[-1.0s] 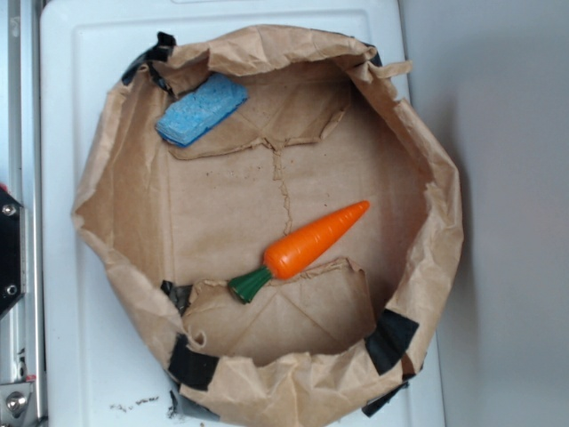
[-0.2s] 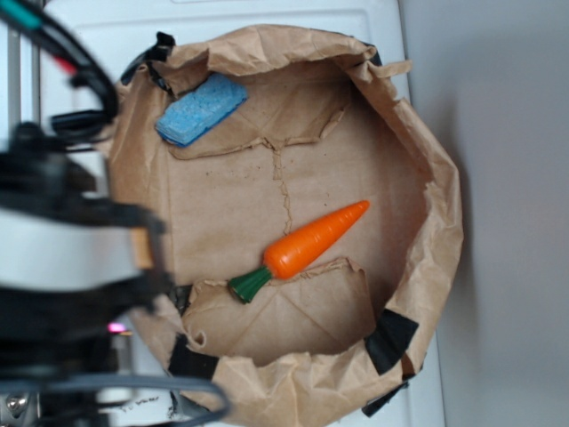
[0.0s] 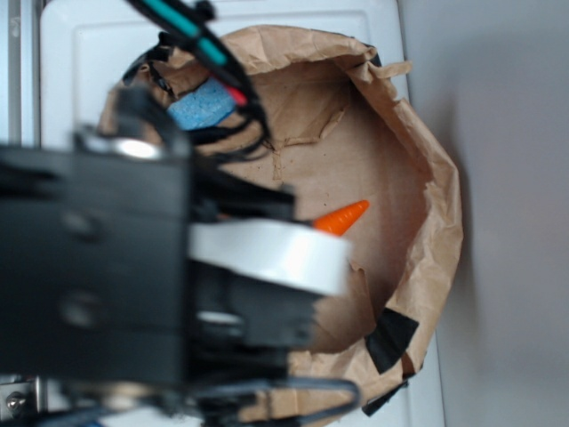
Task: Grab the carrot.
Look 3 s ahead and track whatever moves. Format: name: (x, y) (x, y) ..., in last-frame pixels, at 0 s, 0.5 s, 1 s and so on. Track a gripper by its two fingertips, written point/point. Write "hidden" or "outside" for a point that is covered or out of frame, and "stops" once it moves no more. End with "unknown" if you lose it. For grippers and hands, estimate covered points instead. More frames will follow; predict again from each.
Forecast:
robot's right gripper: (205, 237)/(221, 359) (237, 211)/(278, 319) (213, 210)/(250, 311) (180, 218)/(207, 308) (233, 223)/(270, 303) (269, 220)/(309, 292) (278, 223)/(304, 275)

